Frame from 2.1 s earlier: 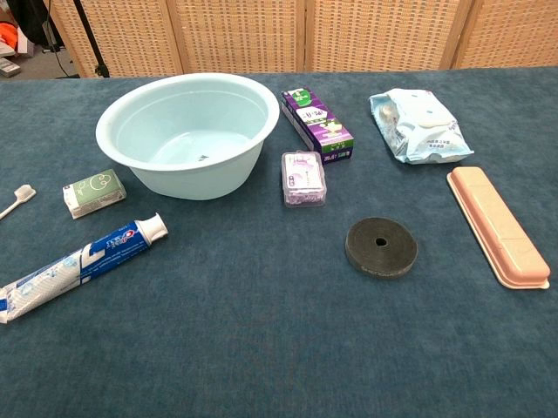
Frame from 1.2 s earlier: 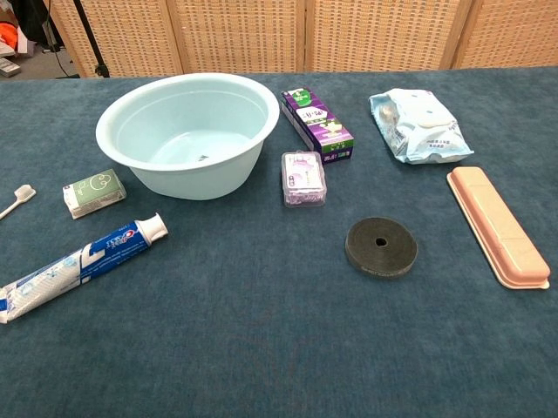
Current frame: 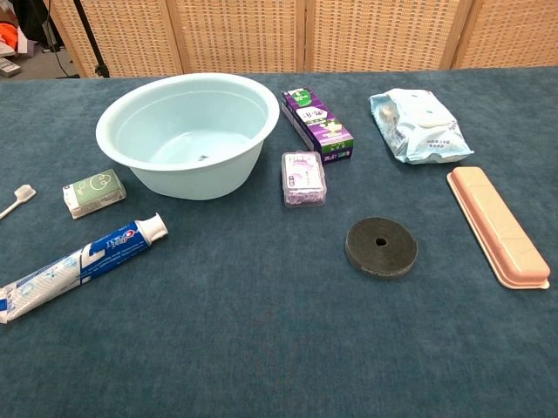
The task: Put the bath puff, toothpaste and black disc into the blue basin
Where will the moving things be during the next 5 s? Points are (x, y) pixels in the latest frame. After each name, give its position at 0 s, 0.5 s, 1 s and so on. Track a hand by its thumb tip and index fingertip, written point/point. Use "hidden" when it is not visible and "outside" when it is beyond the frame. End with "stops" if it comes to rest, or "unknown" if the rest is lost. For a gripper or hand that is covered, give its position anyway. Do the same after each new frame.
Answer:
pale pink bath puff: hidden hidden hidden hidden hidden hidden hidden (45, 91) (157, 48) (194, 71) (219, 127)
left robot hand: outside outside outside outside outside outside outside (54, 110)/(72, 66) (171, 64)/(177, 11) (193, 93)/(208, 36) (163, 106)/(184, 54)

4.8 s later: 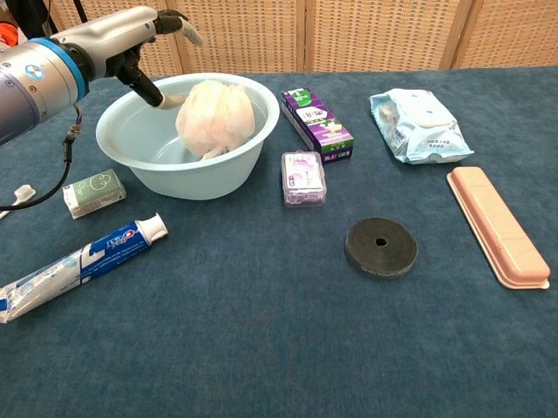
pale pink bath puff: (215, 120) (224, 138) stops
left robot hand: (185, 100)/(201, 44) (130, 116)/(159, 68) (8, 171)/(15, 132) outside (5, 202)/(17, 172) (41, 204)/(46, 172) (75, 207)/(82, 173) (64, 238)/(83, 200) (24, 257)/(47, 216) (0, 269)/(18, 225) (17, 277)/(36, 232)

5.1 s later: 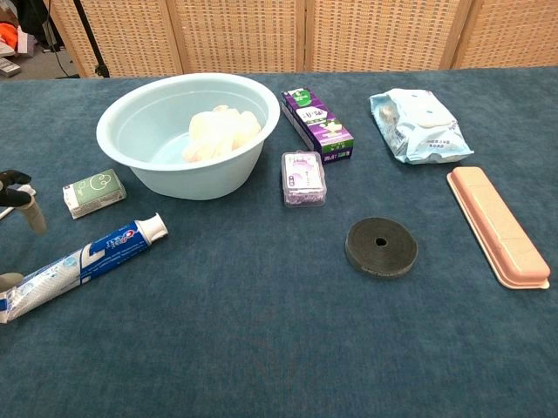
left robot hand: (23, 278)/(43, 233) (51, 310)/(92, 240) (47, 354)/(104, 279) (27, 387)/(92, 309) (0, 409)/(71, 333) (0, 394)/(17, 320) (0, 361)/(2, 291) (10, 298)/(51, 235) (37, 263)/(77, 205) (62, 288)/(100, 232) (65, 293)/(96, 247)

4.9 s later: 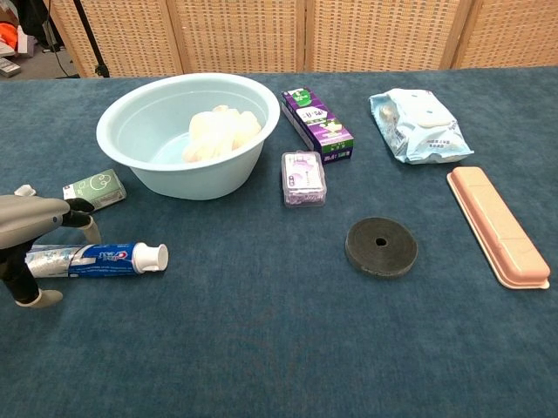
blue and white toothpaste tube: (85, 260) (75, 272) (87, 251) (105, 227) (113, 165) (131, 84) (158, 60) (190, 104) (200, 127) stops
left robot hand: (63, 296)/(97, 245) (75, 283)/(92, 257) (92, 260)/(105, 236) (102, 240)/(106, 212) (108, 185)/(120, 140) (127, 103)/(134, 56) (154, 77)/(162, 35) (180, 99)/(190, 66) (158, 106)/(172, 50) (0, 118)/(30, 56) outside

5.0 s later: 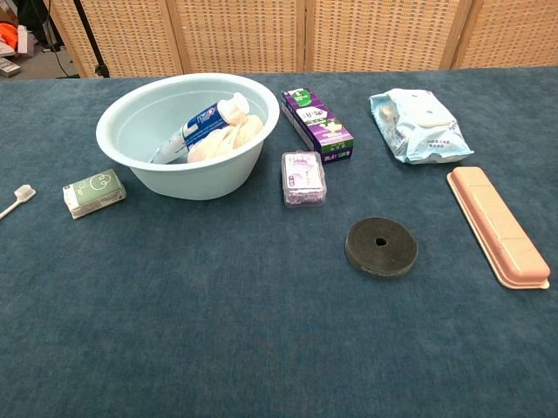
right robot hand: outside outside (556, 283)/(466, 173) (481, 288)/(401, 184) (472, 263)/(403, 151) (464, 277)/(396, 173) (439, 289)/(371, 200) (416, 283)/(354, 205) (400, 286)/(343, 212) (393, 281)/(342, 214) (390, 277)/(347, 219)

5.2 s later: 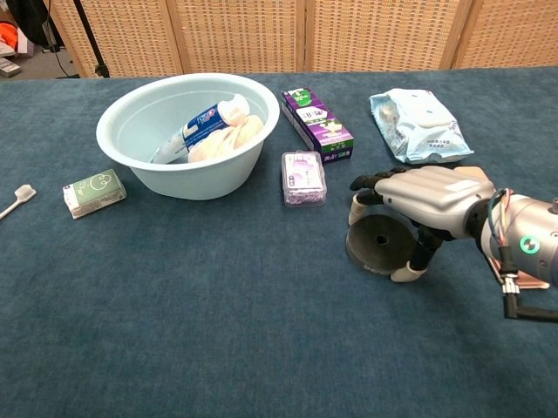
black disc: (381, 244) (392, 233) (396, 194) (372, 159) (335, 138) (302, 114) (265, 93) (216, 102) (179, 151) (171, 166) (171, 166)
right robot hand: (391, 277)/(351, 224) (402, 266)/(364, 213) (405, 226)/(366, 173) (382, 190)/(344, 140) (347, 168)/(310, 119) (314, 144)/(277, 95) (278, 123)/(240, 75) (230, 131)/(193, 83) (219, 140)/(170, 71) (252, 126)/(202, 50) (386, 98)/(338, 17)

